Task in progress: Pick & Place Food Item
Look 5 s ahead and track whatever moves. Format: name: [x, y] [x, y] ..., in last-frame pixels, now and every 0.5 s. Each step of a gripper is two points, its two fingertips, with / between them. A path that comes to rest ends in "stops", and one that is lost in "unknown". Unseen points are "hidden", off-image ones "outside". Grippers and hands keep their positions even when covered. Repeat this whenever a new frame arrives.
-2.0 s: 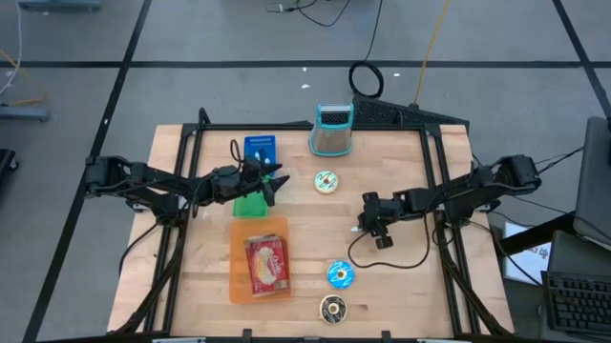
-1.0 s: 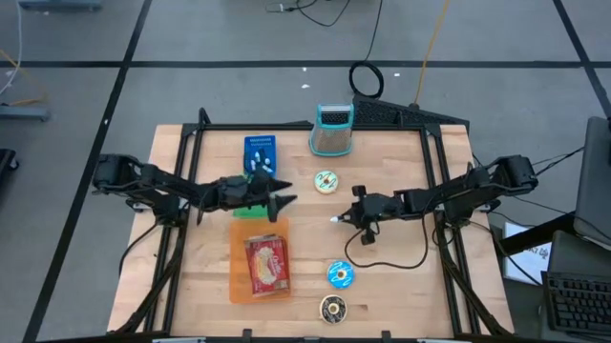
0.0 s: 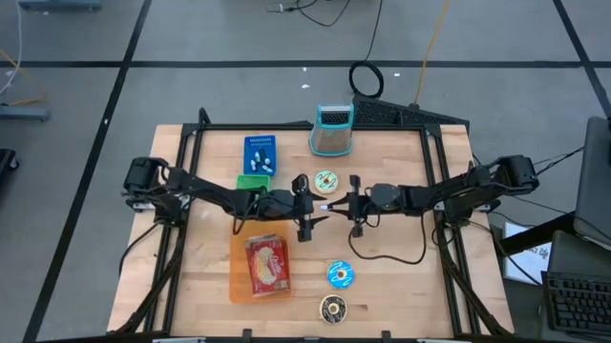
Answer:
small blue and white bottle: [327, 207] [325, 202] [324, 198] [323, 193] hidden hidden hidden hidden hidden hidden hidden
robot's left gripper: [326, 199]/[328, 216] [325, 196]/[327, 210] [327, 201]/[328, 206] [324, 189]/[325, 193] [282, 153]/[285, 156] [256, 157]/[260, 158] [256, 159]/[260, 160] [253, 159]/[265, 161] [278, 149]/[289, 157] [296, 158]/[304, 171] [296, 164]/[304, 177]
robot's right gripper: [328, 208]/[328, 205] [329, 206]/[329, 203] [329, 207]/[329, 204] [331, 208]/[331, 200] [343, 211]/[343, 203] [344, 211]/[344, 202] [344, 211]/[344, 202] [344, 211]/[344, 203] [342, 210]/[343, 202] [334, 173]/[338, 168] [327, 184]/[333, 179]

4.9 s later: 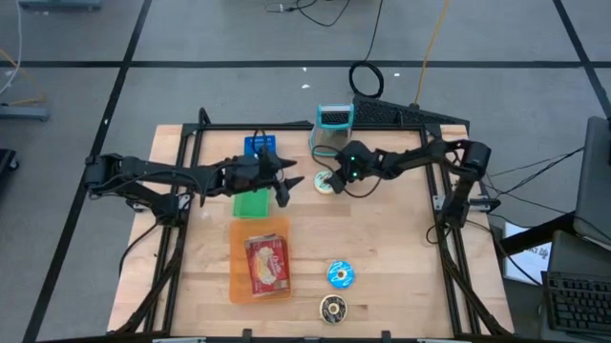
white donut with green drizzle: [326, 183] [325, 186] [322, 187] [319, 185] [310, 181] [280, 180] [254, 192] [254, 199] [252, 197] [251, 194] [252, 191]
robot's left gripper: [296, 163]/[304, 176] [295, 168]/[303, 179] [308, 176]/[315, 185] [314, 179]/[319, 185] [311, 174]/[312, 175] [278, 177]/[278, 177] [244, 188]/[245, 188] [251, 199]/[252, 200] [248, 196]/[252, 201] [246, 190]/[254, 201] [248, 175]/[256, 187]
robot's right gripper: [327, 183]/[333, 178] [324, 183]/[325, 181] [322, 182]/[322, 181] [321, 181]/[322, 180] [327, 190]/[330, 177] [347, 193]/[351, 179] stops

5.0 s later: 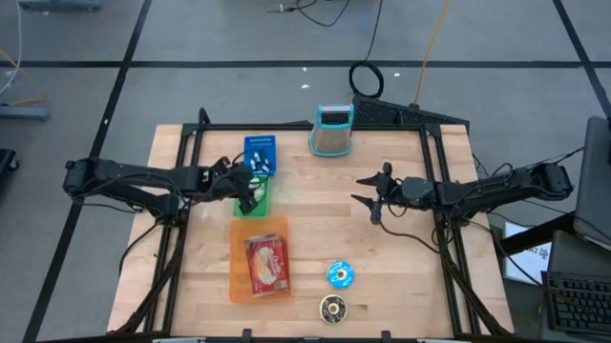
blue frosted donut: [340, 274] [340, 274] [340, 274] [339, 278] [338, 282] [340, 281] [342, 281] [337, 245] [331, 209] [327, 187] [324, 186]
robot's left gripper: [248, 175]/[256, 187] [255, 168]/[264, 180] [263, 164]/[273, 176] [263, 165]/[273, 176] [263, 165]/[273, 176] [263, 165]/[273, 176] [264, 166]/[273, 177] [269, 164]/[279, 173] [306, 178]/[313, 189] [320, 182]/[324, 195] [319, 178]/[324, 191]
robot's right gripper: [351, 194]/[355, 182] [352, 219]/[351, 205] [350, 262]/[350, 249] [346, 272]/[346, 260] [343, 280]/[342, 268] [342, 282]/[342, 269] [341, 279]/[340, 271] [334, 254]/[333, 252] [331, 194]/[332, 192] [330, 181]/[331, 179] [327, 186]/[328, 184]

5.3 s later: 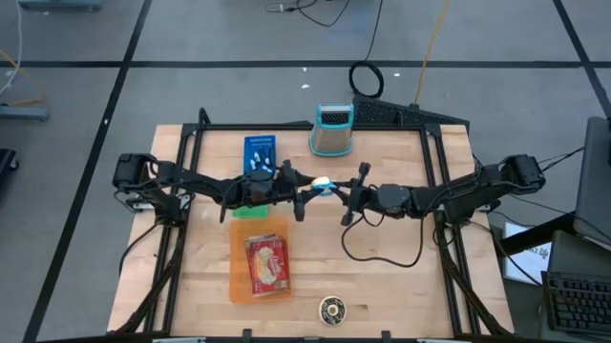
blue frosted donut: [323, 187] [311, 181] [286, 178] [261, 184] [252, 189] stops
robot's left gripper: [320, 179]/[323, 188] [314, 178]/[314, 179] [287, 176]/[287, 178] [256, 182]/[257, 183] [248, 188]/[249, 189] stops
robot's right gripper: [327, 186]/[328, 184] [328, 199]/[331, 187] [345, 200]/[349, 185] [350, 199]/[354, 185] stops

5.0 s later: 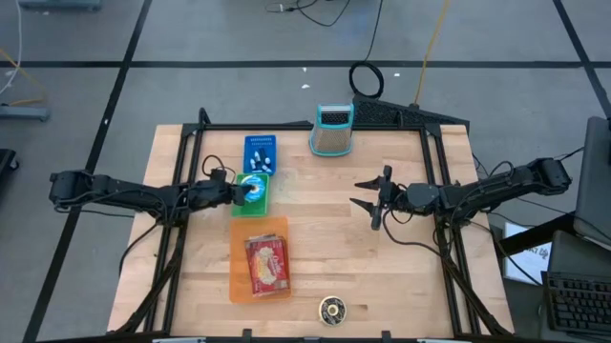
chocolate frosted donut: [332, 311] [332, 311] [332, 311] [332, 311] [332, 311] [332, 311] [333, 311] [334, 311] [335, 309] [334, 295] [319, 217]
robot's left gripper: [248, 187]/[251, 188] [248, 184]/[256, 187] [249, 184]/[256, 188] [251, 178]/[257, 183] [258, 166]/[264, 174] [264, 165]/[269, 174] [262, 163]/[268, 170] [262, 159]/[267, 166] [262, 158]/[267, 165] [262, 158]/[267, 165] [269, 166]/[274, 173]
robot's right gripper: [350, 198]/[354, 185] [350, 199]/[354, 186] [350, 199]/[354, 186] [350, 199]/[354, 186] [349, 212]/[350, 199] [341, 275]/[338, 261] [335, 312]/[329, 298] [336, 301]/[330, 288] [339, 306]/[335, 296] [336, 291]/[336, 290] [327, 216]/[327, 215]

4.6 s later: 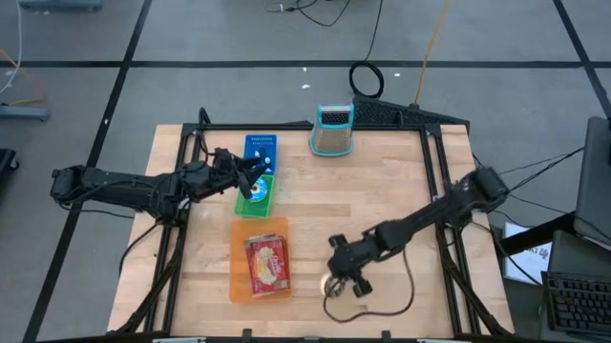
chocolate frosted donut: [333, 285] [316, 200] [322, 177] [321, 177] [319, 182] [316, 193] [289, 195] [262, 200] [254, 203] [250, 205] [248, 206]
robot's left gripper: [262, 158]/[267, 165] [274, 169]/[279, 177] [307, 178]/[310, 191] [311, 172]/[316, 184] [310, 170]/[316, 182] [315, 184]/[317, 196] [299, 187]/[300, 190] [261, 200]/[261, 202] [256, 200]/[257, 202] stops
robot's right gripper: [336, 281]/[335, 280] [326, 200]/[326, 200] [330, 175]/[331, 175] [329, 179]/[329, 179] [328, 187]/[328, 187] [326, 196]/[326, 194] [330, 194]/[334, 180] [337, 195]/[342, 179] stops

